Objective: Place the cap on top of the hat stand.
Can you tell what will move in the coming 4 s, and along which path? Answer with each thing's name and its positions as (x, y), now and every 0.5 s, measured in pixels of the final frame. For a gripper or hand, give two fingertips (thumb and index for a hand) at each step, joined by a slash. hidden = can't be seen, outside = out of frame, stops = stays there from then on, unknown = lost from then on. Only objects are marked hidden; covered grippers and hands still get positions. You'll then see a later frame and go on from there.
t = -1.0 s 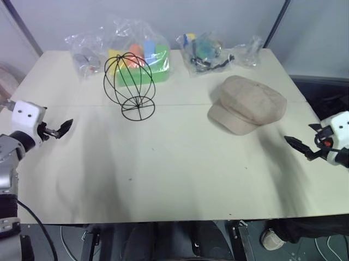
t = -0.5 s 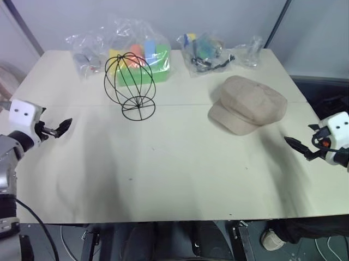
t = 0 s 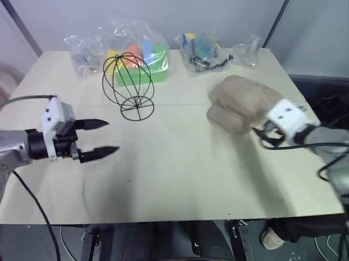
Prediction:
beige cap: (248, 104) (248, 104) (248, 104) (245, 94) (147, 28) (120, 77) (122, 81) stops
left gripper: (109, 123)/(120, 147) (144, 117)/(151, 146) (145, 114)/(153, 142) (126, 99)/(141, 123) (86, 86)/(109, 103) (81, 85)/(105, 102) (96, 94)/(118, 114) (80, 92)/(104, 114) (56, 94)/(79, 114)
right gripper: (270, 114)/(251, 128) (231, 106)/(220, 129) (226, 113)/(224, 121) (227, 97)/(225, 105) (149, 42)/(151, 52) (121, 91)/(124, 104) (134, 93)/(134, 118) (207, 97)/(203, 124) (245, 94)/(240, 119)
human hand: outside outside (347, 67)/(309, 69) (348, 67)/(316, 69) (348, 90)/(339, 86) outside outside outside outside

